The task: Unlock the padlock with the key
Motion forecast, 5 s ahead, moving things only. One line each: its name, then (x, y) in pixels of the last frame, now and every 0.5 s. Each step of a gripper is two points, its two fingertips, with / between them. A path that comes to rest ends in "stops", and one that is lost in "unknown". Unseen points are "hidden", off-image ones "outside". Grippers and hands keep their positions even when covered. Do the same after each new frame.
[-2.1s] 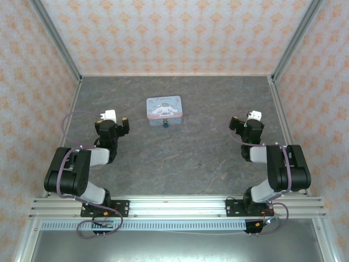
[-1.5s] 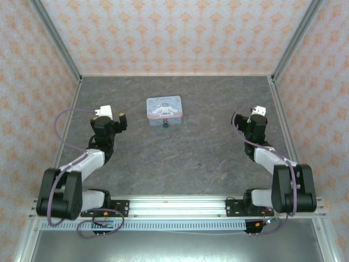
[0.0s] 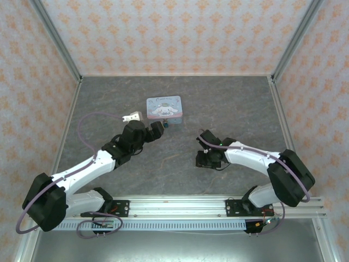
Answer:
robot's left gripper: (143, 130)/(159, 125) (142, 131)/(159, 125) (140, 130)/(157, 125) (148, 120)/(164, 115) (178, 113)/(186, 114) (184, 118)/(188, 118) (186, 118)/(186, 118) (185, 117)/(185, 117) (185, 117)/(185, 117) (185, 117)/(185, 117) (177, 116)/(182, 117)
robot's right gripper: (199, 164)/(205, 164) (200, 165)/(203, 165) (201, 163)/(201, 163) (195, 141)/(195, 141) (192, 126)/(192, 126) (189, 126)/(189, 126) (188, 127)/(188, 126) (191, 124)/(194, 123) (184, 126)/(187, 125) (185, 125)/(186, 125) (188, 127)/(188, 127)

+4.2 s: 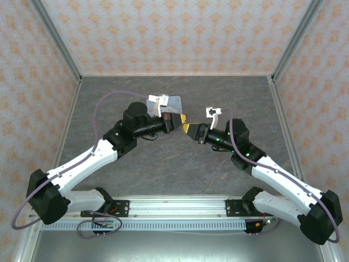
small silver key: (185, 123) (185, 123) (185, 122) (176, 110) (171, 100) (170, 101) (169, 104) (169, 105) (170, 106) (170, 107) (173, 113)
robot's left gripper: (185, 117)/(185, 117) (185, 117)/(185, 117) (165, 114)/(175, 113) (148, 130)/(160, 125) (152, 129)/(164, 126) (156, 127)/(167, 124) (159, 128)/(167, 126) (163, 127)/(172, 127) (162, 127)/(169, 127) stops
robot's right gripper: (184, 126)/(186, 126) (186, 125)/(186, 125) (190, 126)/(190, 126) (178, 109)/(178, 109) (172, 103)/(172, 103) (172, 105)/(172, 105) (171, 107)/(171, 107) (171, 107)/(171, 107) (171, 107)/(171, 107) (171, 107)/(171, 107) (176, 110)/(176, 110)

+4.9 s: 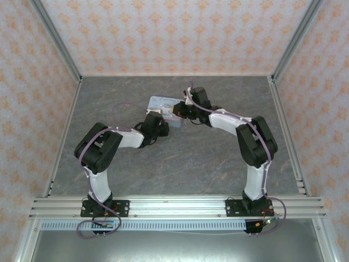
light blue cartoon tin box: (166, 112) (169, 119) (170, 122) stops
small silver key: (171, 108) (183, 133) (180, 142) (176, 142) (174, 142) stops
robot's left gripper: (163, 127)/(166, 126) (166, 132)/(168, 132) (167, 135)/(170, 134) stops
robot's right gripper: (173, 110)/(173, 110) (188, 133)/(188, 133) (182, 144)/(182, 144) (179, 145)/(179, 145) (176, 143)/(176, 143) stops

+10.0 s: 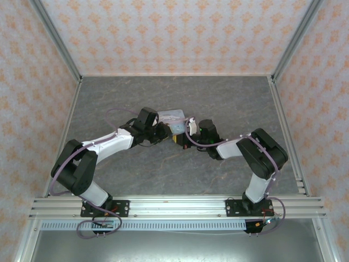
robot's left gripper: (169, 135)/(171, 134) (170, 135)/(172, 133) (171, 141)/(173, 140) (165, 143)/(173, 137) (159, 144)/(166, 138) (163, 142)/(168, 136) (166, 142)/(170, 137) (167, 140)/(170, 136) stops
robot's right gripper: (174, 137)/(174, 137) (174, 136)/(174, 136) (175, 143)/(175, 143) (176, 142)/(176, 142) (174, 143)/(174, 143) (172, 142)/(172, 142) (171, 142)/(171, 142) (171, 142)/(171, 142) (171, 141)/(173, 142) (180, 135)/(186, 134) (187, 131)/(198, 123)

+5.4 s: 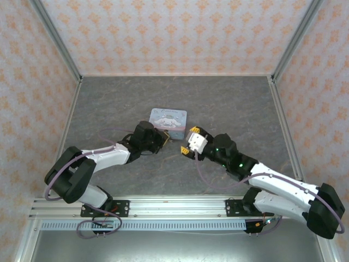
small silver key: (171, 141) (173, 141) (174, 141) (174, 141) hidden hidden (174, 142) (174, 145) (174, 148) stops
robot's left gripper: (167, 138)/(168, 137) (171, 138)/(171, 138) (171, 138)/(171, 138) (172, 138)/(172, 138) (171, 138)/(172, 138) (171, 137)/(171, 137) (170, 138)/(170, 138) (167, 145)/(169, 139) (149, 141)/(156, 130) (139, 133)/(149, 121) (142, 134)/(153, 124)
robot's right gripper: (183, 145)/(191, 131) (179, 152)/(183, 140) (176, 149)/(179, 142) (176, 142)/(177, 138) (175, 141)/(176, 140) (175, 139)/(175, 139) (174, 141)/(174, 141) (174, 150)/(174, 150) (175, 149)/(175, 149) (179, 146)/(182, 146) (178, 141)/(186, 142)

